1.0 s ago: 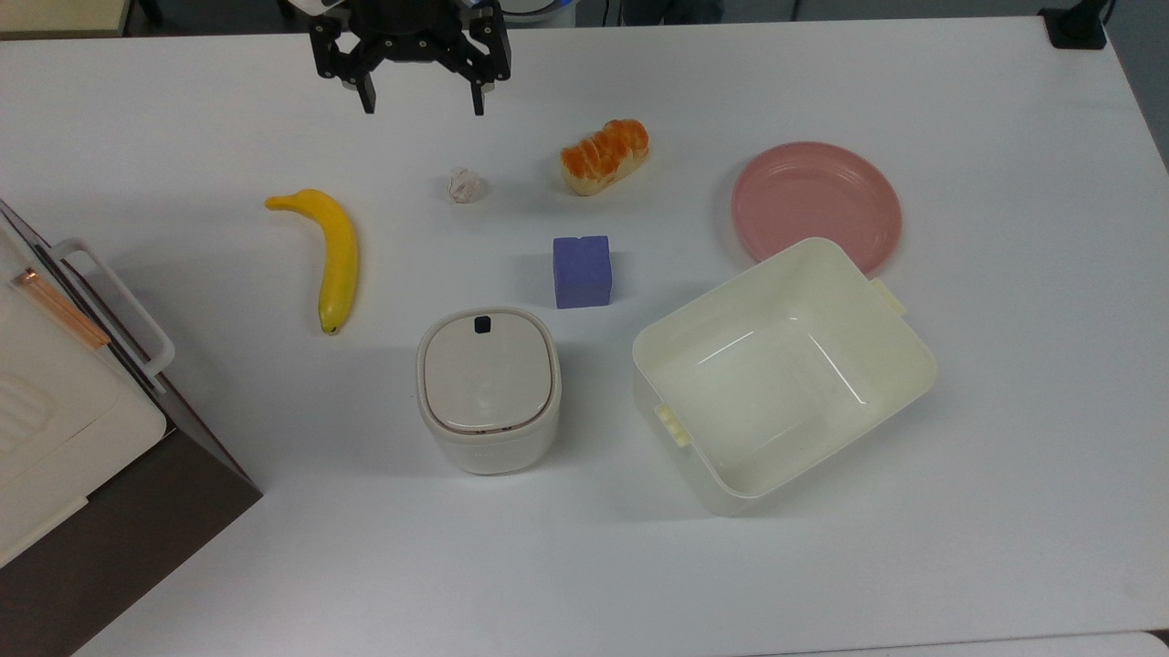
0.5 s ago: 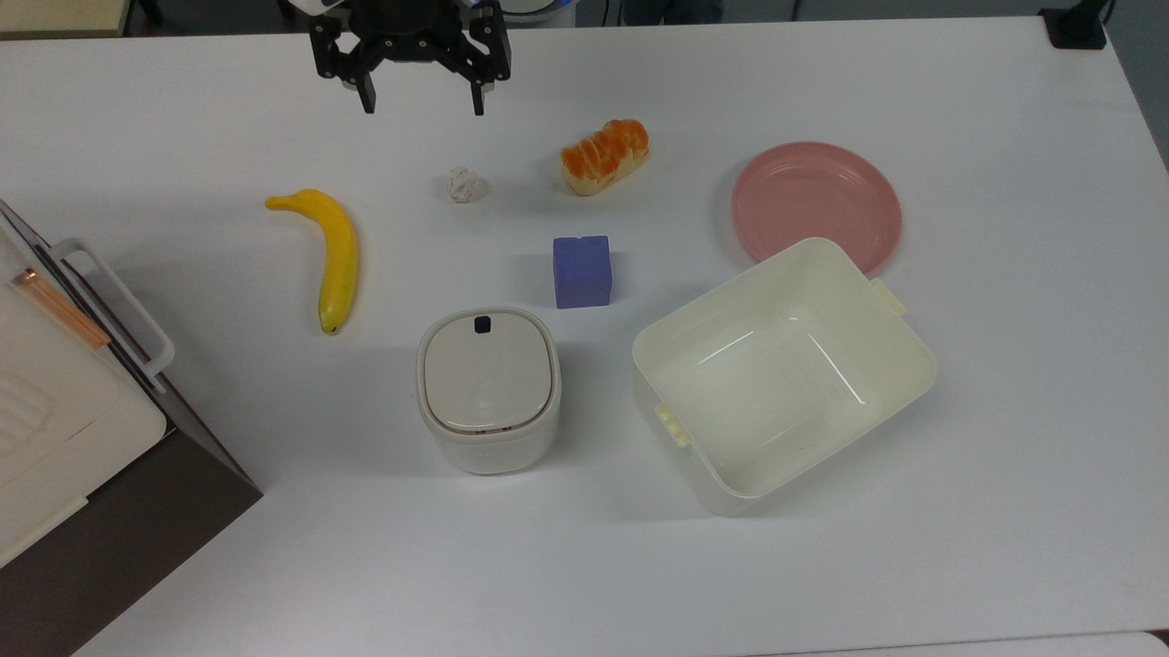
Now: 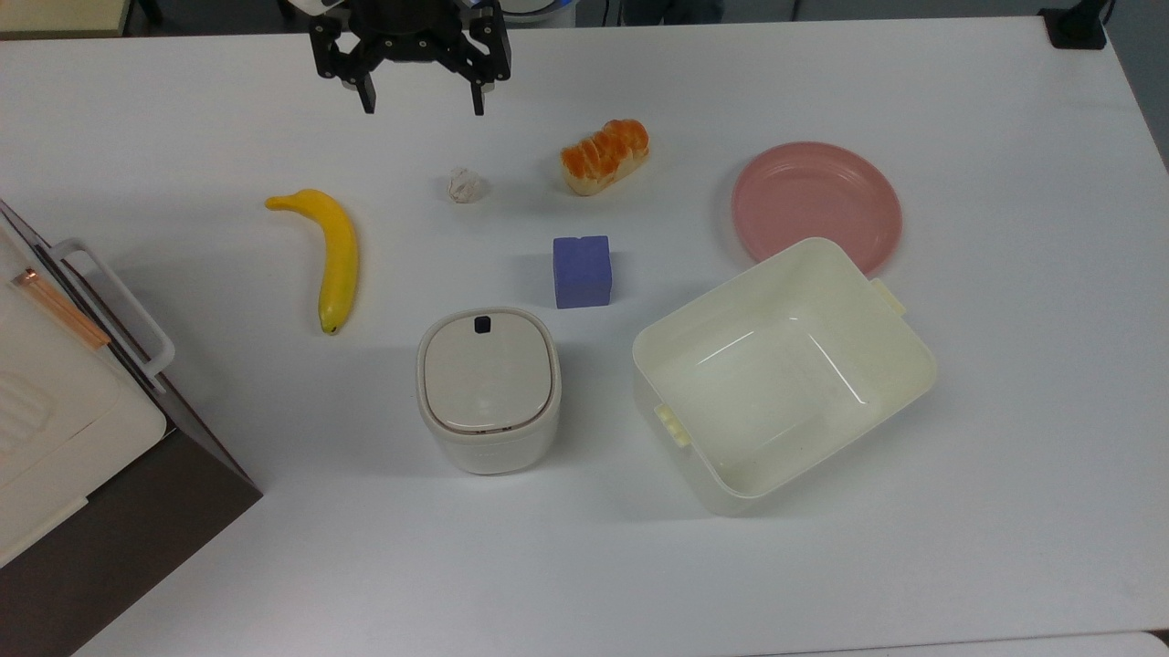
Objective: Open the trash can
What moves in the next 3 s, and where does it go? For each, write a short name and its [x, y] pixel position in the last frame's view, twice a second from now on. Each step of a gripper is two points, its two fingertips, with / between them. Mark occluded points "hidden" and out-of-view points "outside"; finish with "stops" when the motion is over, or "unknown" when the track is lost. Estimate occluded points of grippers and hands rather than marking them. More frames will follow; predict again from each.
gripper: [378, 110]/[476, 112] [386, 121]/[479, 121] [416, 207]/[437, 207] [466, 317]/[467, 316] [484, 341]/[484, 341] [408, 195]/[428, 195] [370, 117]/[469, 114]

